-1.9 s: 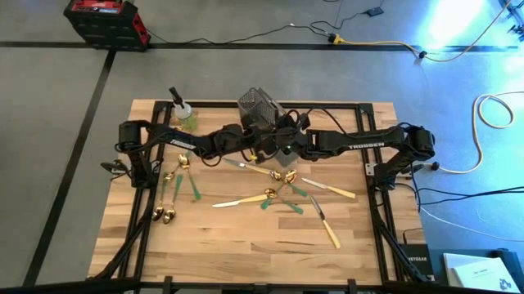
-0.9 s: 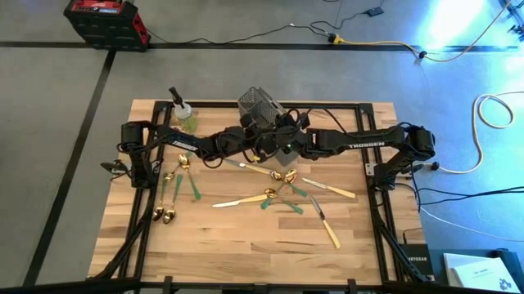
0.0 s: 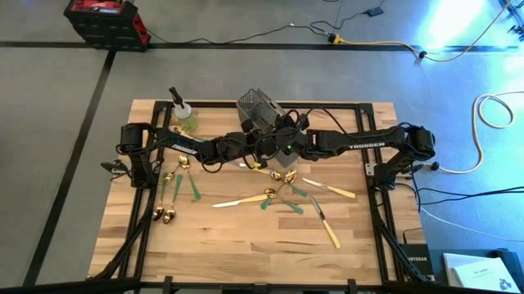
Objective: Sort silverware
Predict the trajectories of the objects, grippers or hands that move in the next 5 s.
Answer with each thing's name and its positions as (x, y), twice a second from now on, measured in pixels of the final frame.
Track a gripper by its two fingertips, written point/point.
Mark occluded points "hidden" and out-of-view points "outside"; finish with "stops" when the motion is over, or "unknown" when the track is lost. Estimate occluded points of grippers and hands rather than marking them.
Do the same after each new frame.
robot's left gripper: (273, 138)/(275, 142) (273, 141)/(274, 145) (271, 138)/(273, 143) (271, 138)/(273, 142) (271, 136)/(272, 141) (269, 134)/(271, 138) (263, 128)/(266, 132) (236, 142)/(237, 147) (218, 177)/(217, 182) stops
robot's right gripper: (271, 125)/(274, 123) (273, 125)/(275, 123) (273, 126)/(276, 124) (273, 126)/(276, 125) (271, 128)/(276, 125) (271, 129)/(277, 125) (268, 131)/(274, 126) (266, 136)/(273, 130) (261, 177)/(265, 169) (256, 208)/(256, 200) (250, 204)/(250, 198)

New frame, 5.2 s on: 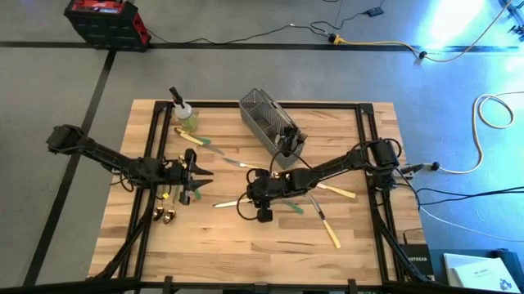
cream-handled knife: (241, 201) (241, 201) (241, 201) (242, 201) (237, 203) (233, 218) (232, 227) stops
robot's right gripper: (248, 202)/(248, 197) (245, 203)/(245, 197) (247, 202)/(248, 196) (249, 202)/(250, 198) (248, 205)/(248, 203) (252, 210)/(252, 209) (250, 217)/(250, 214) (246, 234)/(248, 224) (249, 246)/(252, 230) (245, 237)/(251, 221) (248, 232)/(251, 223)

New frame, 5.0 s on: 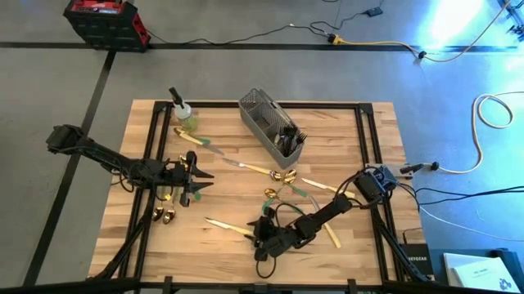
cream-handled knife: (232, 227) (232, 227) (242, 207) (251, 186) (254, 166) (249, 148) (249, 121) (258, 114) (267, 113) stops
robot's left gripper: (215, 178)/(214, 183) (214, 177)/(213, 181) (211, 177)/(209, 182) (215, 182)/(214, 187) (230, 174)/(230, 179) (248, 151)/(249, 155) (254, 117)/(255, 122) (269, 107)/(270, 112) (275, 115)/(276, 119) stops
robot's right gripper: (248, 232)/(251, 223) (248, 228)/(249, 225) (250, 215)/(252, 212) (276, 201)/(279, 198) (259, 184)/(262, 181) (259, 164)/(262, 162) (257, 136)/(260, 133) (278, 130)/(281, 128) (279, 131)/(281, 129) (273, 130)/(275, 128) (272, 132)/(275, 129)

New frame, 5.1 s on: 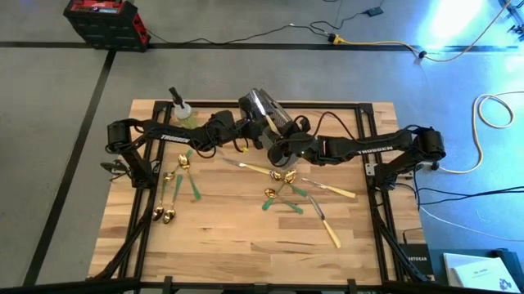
robot's left gripper: (274, 114)/(275, 119) (274, 115)/(275, 119) (274, 115)/(275, 119) (274, 115)/(275, 119) (273, 116)/(275, 121) (273, 116)/(274, 121) (246, 103)/(248, 109) (212, 96)/(215, 101) (214, 101)/(216, 105) (214, 102)/(216, 106) (218, 108)/(220, 112)
robot's right gripper: (272, 132)/(275, 130) (275, 131)/(278, 128) (275, 131)/(280, 127) (276, 131)/(281, 127) (277, 131)/(277, 131) (276, 131)/(276, 131) (276, 128)/(276, 128) (276, 118)/(276, 118) (276, 110)/(276, 110) (273, 124)/(273, 124) (269, 133)/(269, 132)

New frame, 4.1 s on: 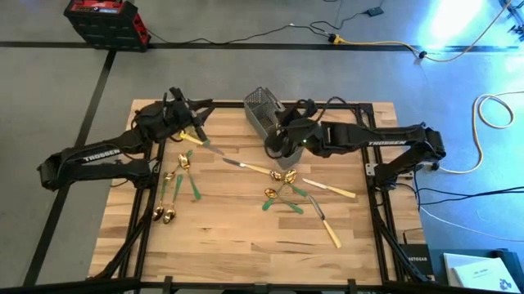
robot's left gripper: (213, 101)/(216, 105) (214, 102)/(216, 106) (221, 112)/(223, 117) (222, 141)/(223, 145) (221, 141)/(222, 146) (221, 142)/(222, 146) (230, 156)/(230, 161) (246, 161)/(245, 165) (254, 165)/(253, 169) (256, 160)/(254, 171) (254, 172)/(252, 180)
robot's right gripper: (276, 113)/(276, 113) (274, 126)/(274, 126) (266, 133)/(267, 131) (250, 168)/(253, 161) (249, 168)/(251, 162) (253, 161)/(254, 154) (260, 166)/(263, 158) (270, 194)/(273, 187) (281, 206)/(284, 200) (278, 210)/(281, 204) (277, 212)/(280, 206)

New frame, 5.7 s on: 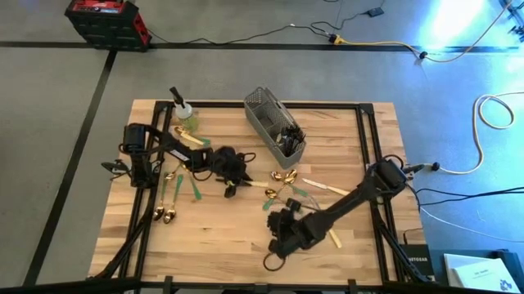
cream-handled knife: (242, 182) (240, 193) (238, 200) (237, 203) (237, 203) (238, 203) (238, 203) (242, 198) (251, 185) (249, 173) (247, 169)
robot's left gripper: (247, 189)/(246, 192) (243, 201)/(242, 203) (242, 206)/(241, 209) (242, 206)/(241, 209) (243, 206)/(242, 209) (243, 205)/(242, 208) (245, 204)/(244, 207) (246, 208)/(245, 211) (224, 222)/(221, 225) (234, 212)/(231, 218) (240, 188)/(236, 203)
robot's right gripper: (271, 223)/(274, 216) (254, 220)/(256, 215) (252, 215)/(255, 207) (253, 210)/(256, 198) (258, 206)/(260, 196) (256, 206)/(258, 197) (257, 205)/(257, 202) (256, 201)/(257, 198) (261, 192)/(263, 189) (270, 187)/(272, 185) (270, 184)/(272, 181)

